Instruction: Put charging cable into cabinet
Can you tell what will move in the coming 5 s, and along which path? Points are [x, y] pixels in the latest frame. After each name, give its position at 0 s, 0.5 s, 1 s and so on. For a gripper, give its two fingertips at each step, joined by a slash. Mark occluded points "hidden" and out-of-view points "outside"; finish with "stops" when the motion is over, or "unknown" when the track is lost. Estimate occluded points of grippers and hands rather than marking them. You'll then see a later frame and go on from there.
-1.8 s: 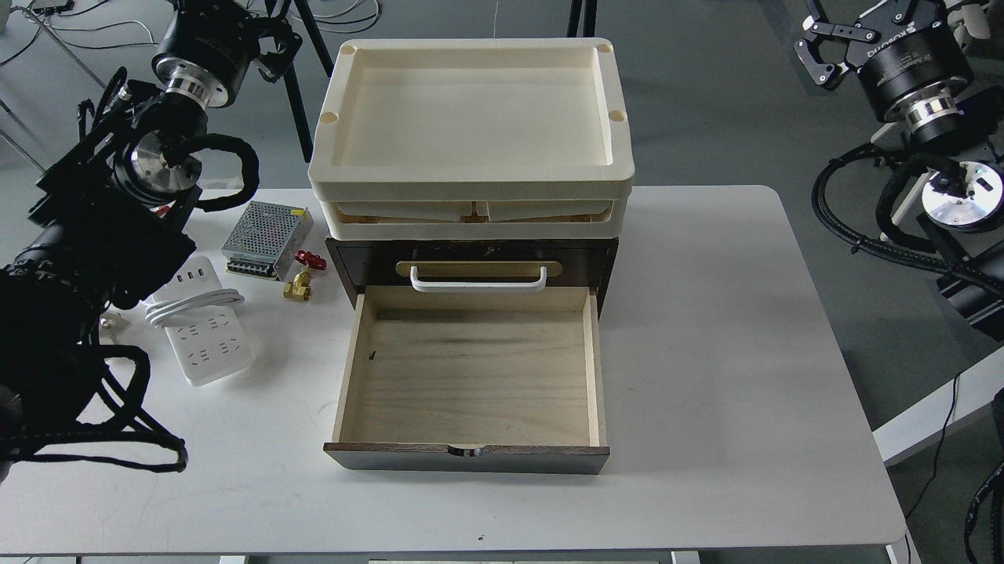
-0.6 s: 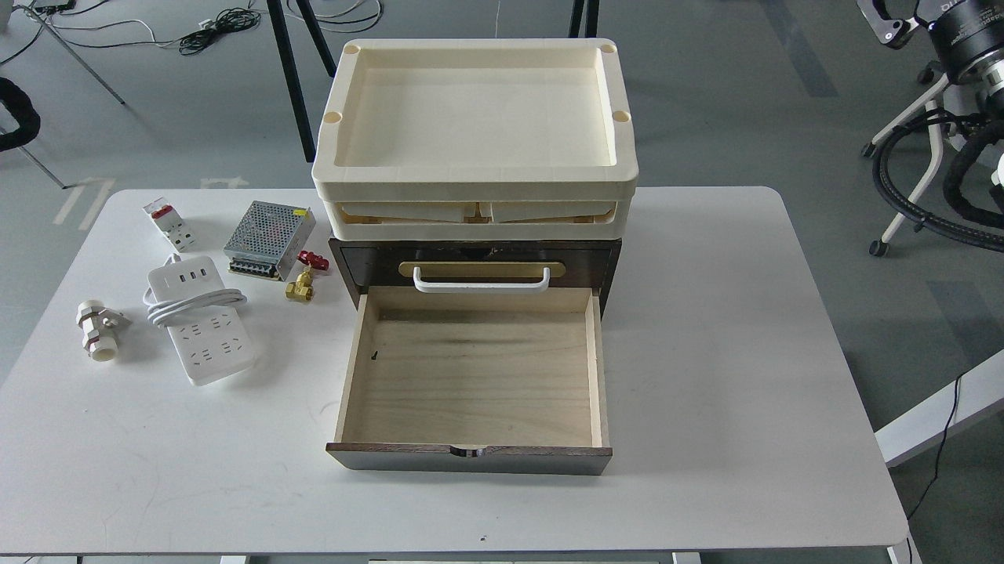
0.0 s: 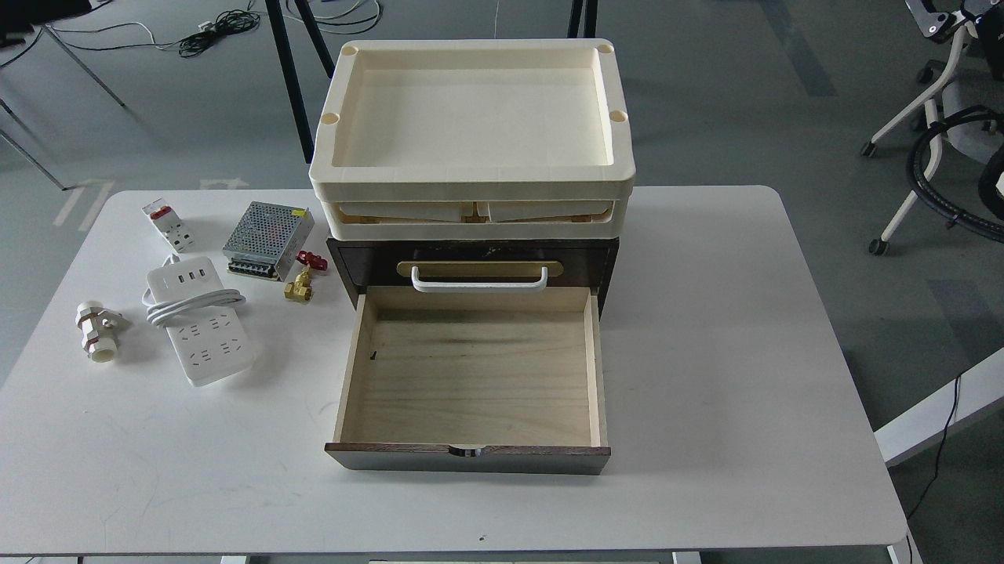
robot's left gripper: [102, 14]/[84, 51] [189, 297]/[135, 265] [238, 307]/[189, 276] [224, 313]/[174, 283] [216, 320]/[177, 297] [217, 316]/[181, 292] [217, 317]/[185, 296] [207, 305]/[195, 297] [203, 303]/[200, 301] [199, 300]/[199, 300] [196, 290]/[196, 290]

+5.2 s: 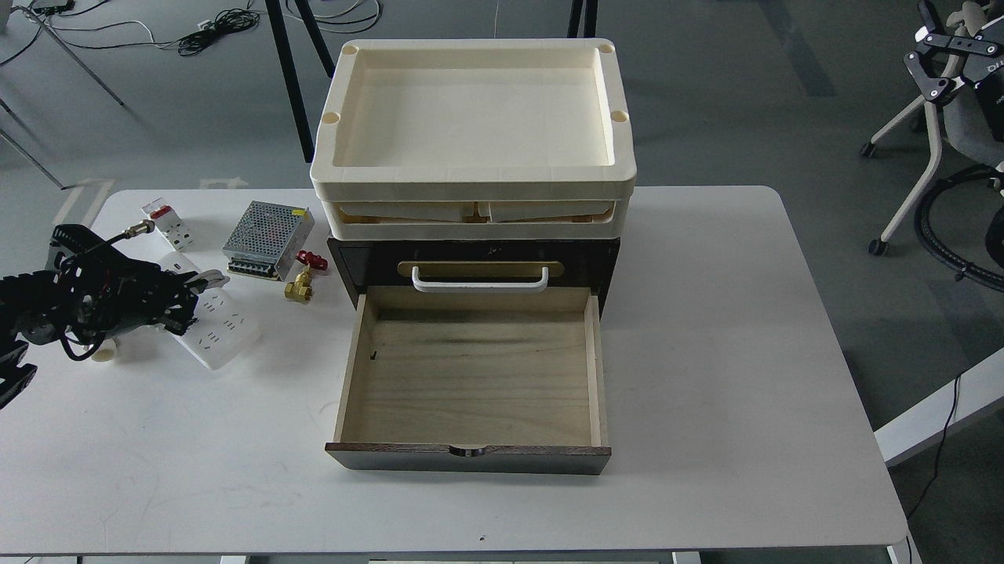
white power strip with wrapped cable: [195, 307] [154, 274] [29, 235] [48, 269] [249, 375] [406, 382] [485, 390] [479, 379] [466, 367] [458, 368] [484, 373]
robot's left gripper: [187, 288]/[187, 288] [137, 252]/[137, 252] outside [0, 235]/[0, 235] [224, 330]/[224, 330] [385, 336]/[385, 336] [470, 344]/[470, 344] [469, 337]/[469, 337] [460, 332]/[460, 332] [447, 330]/[444, 331] [455, 332]/[433, 341]

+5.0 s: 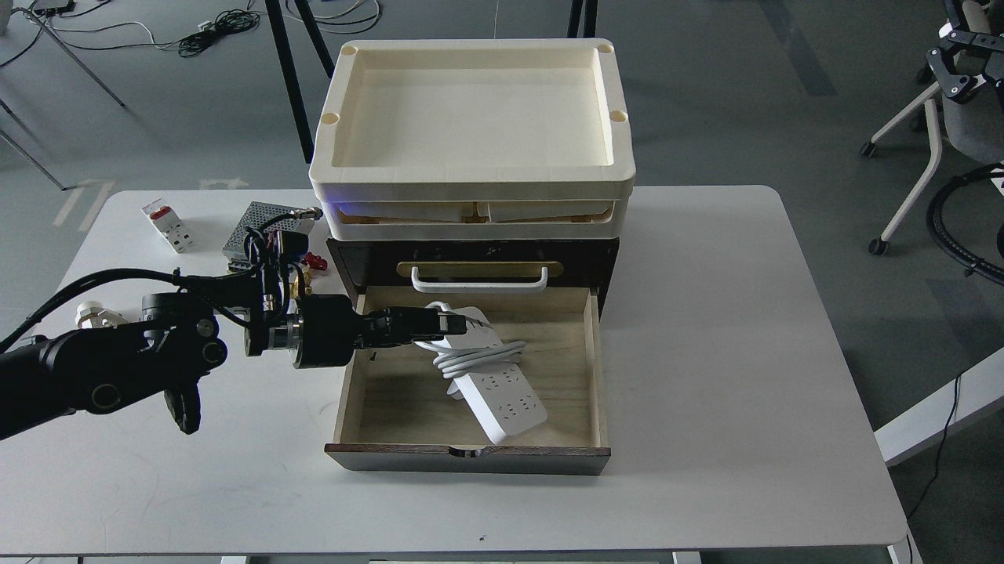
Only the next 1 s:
robot's left gripper: [456, 333]/[434, 342] [385, 302]/[363, 317] outside

